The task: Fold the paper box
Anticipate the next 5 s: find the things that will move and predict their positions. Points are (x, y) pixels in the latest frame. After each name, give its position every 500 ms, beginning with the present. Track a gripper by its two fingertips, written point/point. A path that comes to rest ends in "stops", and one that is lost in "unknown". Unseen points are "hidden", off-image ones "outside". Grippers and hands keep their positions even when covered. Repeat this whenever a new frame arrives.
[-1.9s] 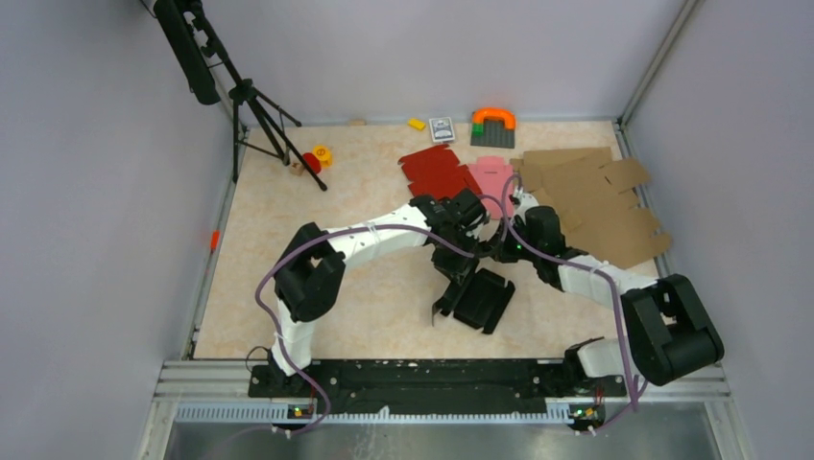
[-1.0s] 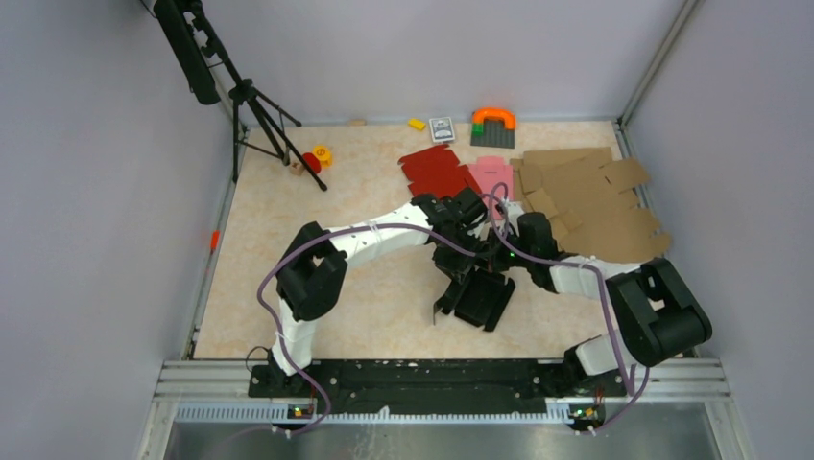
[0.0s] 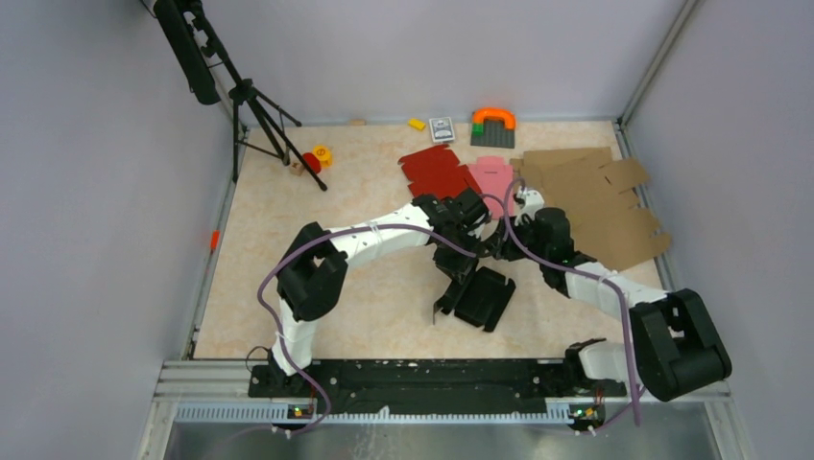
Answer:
black paper box: (476, 291) (474, 290) (474, 290) (472, 291) (467, 292) stops
robot's right gripper: (484, 242)/(496, 240) (475, 245)/(485, 241) (483, 238)/(502, 231) (492, 232)/(507, 232) (494, 234)/(507, 228) (492, 252)/(506, 249) (486, 253)/(499, 247) (483, 252)/(486, 251) (483, 258)/(483, 258) (475, 262)/(476, 262) (471, 265)/(476, 264)

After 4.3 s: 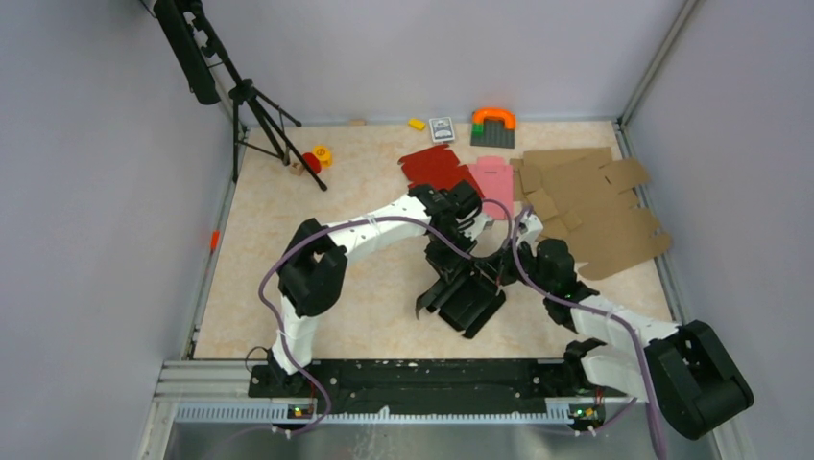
robot's left gripper: (446, 278)/(450, 281) (450, 279)/(454, 283) (450, 279)/(454, 282) (451, 277)/(460, 286) (456, 271)/(468, 281) stops

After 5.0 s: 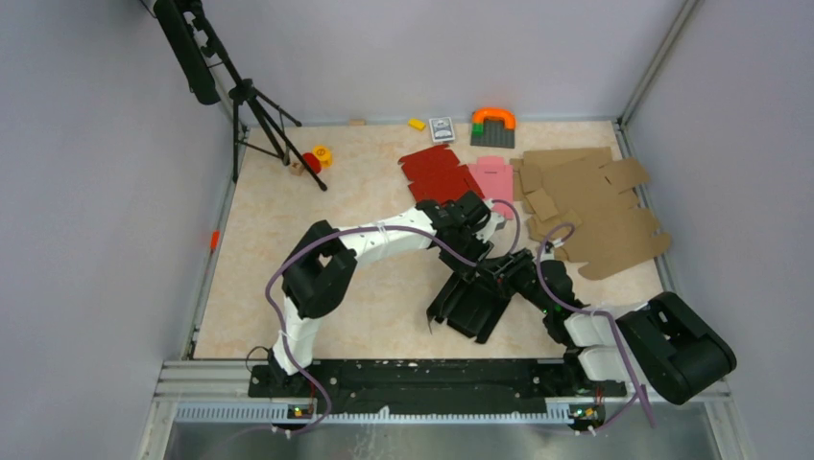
black paper box: (471, 301) (465, 303) (460, 304) (462, 305) (464, 307) (467, 302) (461, 292) (440, 281) (415, 267) stops
robot's left gripper: (461, 273)/(471, 281) (461, 272)/(467, 276) (463, 271)/(474, 280) (464, 273)/(475, 281) (466, 274)/(471, 278) (470, 268)/(476, 273) (463, 256)/(468, 261) (443, 251)/(448, 257) (415, 236)/(420, 241) (416, 237)/(420, 242) (414, 236)/(424, 246)
robot's right gripper: (475, 260)/(476, 267) (474, 260)/(475, 266) (478, 261)/(479, 266) (477, 261)/(478, 266) (478, 260)/(478, 265) (488, 253)/(502, 260) (489, 272)/(510, 270) (476, 269)/(492, 262) (449, 245)/(463, 235) (436, 234)/(447, 225) (438, 227)/(439, 226)

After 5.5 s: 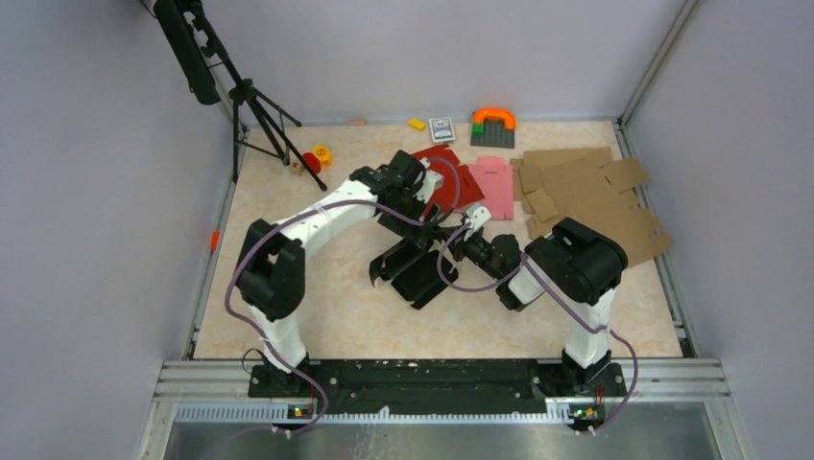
black paper box: (413, 269) (413, 268) (414, 271) (414, 273) (423, 277) (435, 280) (442, 280) (436, 284) (417, 290) (398, 296) (386, 296)
robot's left gripper: (401, 233)/(423, 246) (389, 225)/(404, 229) (402, 236)/(414, 239) (404, 242)/(414, 245) (404, 246)/(415, 249) (408, 252)/(418, 255) (405, 255)/(416, 257) (395, 260)/(416, 261) (399, 263)/(415, 266) (397, 262)/(419, 268) (378, 259)/(403, 266)
robot's right gripper: (438, 229)/(438, 228) (437, 231)/(437, 231) (434, 233)/(434, 233) (433, 235)/(434, 234) (430, 238)/(431, 238) (423, 246)/(424, 246) (421, 251)/(421, 250) (416, 258)/(416, 257) (413, 259)/(413, 258) (413, 260)/(414, 260) (420, 256)/(421, 256)

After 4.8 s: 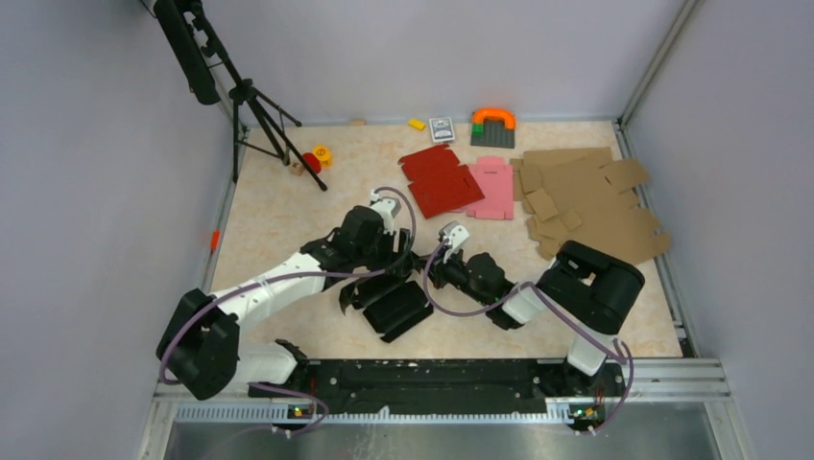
black paper box: (388, 300) (391, 295) (390, 296) (396, 296) (409, 298) (418, 302) (429, 303) (405, 296) (402, 298) (415, 297) (424, 296)
robot's left gripper: (389, 259)/(413, 265) (378, 264)/(396, 273) (380, 261)/(385, 264) (385, 264)/(385, 264) (389, 269)/(389, 269) (392, 270)/(392, 270) (409, 266)/(414, 269) (364, 244)/(393, 246) (377, 272)/(395, 270) (392, 274)/(404, 272) (398, 275)/(404, 274)

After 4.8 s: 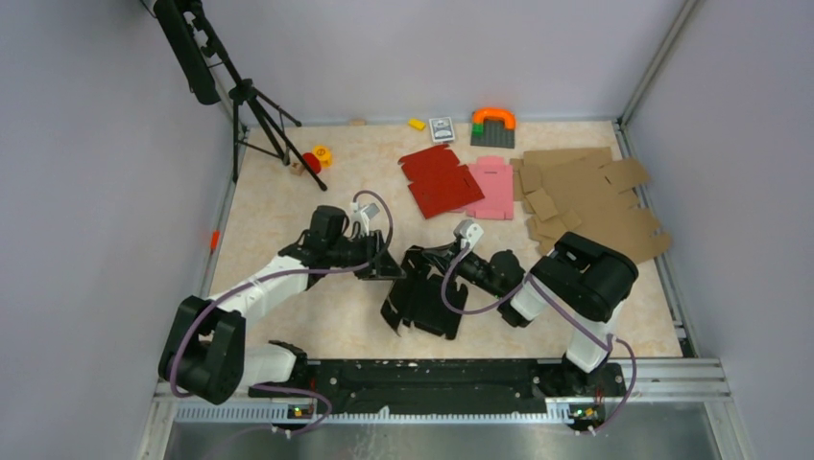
robot's left gripper: (399, 275)/(405, 274) (395, 268)/(400, 268) (382, 268)/(390, 267) (376, 274)/(376, 274) (382, 282)/(382, 282) (403, 280)/(403, 280) (403, 285)/(410, 281) (406, 282)/(412, 279) (411, 282)/(415, 279) (413, 290)/(418, 288) (411, 290)/(416, 289)
robot's right gripper: (423, 249)/(423, 249) (417, 244)/(425, 235) (424, 233)/(444, 226) (470, 291)/(483, 293) (470, 307)/(475, 309) (462, 306)/(465, 307) (461, 306)/(464, 307) (461, 307)/(463, 308) (461, 307)/(463, 308) (461, 307)/(463, 308) (463, 307)/(471, 308)

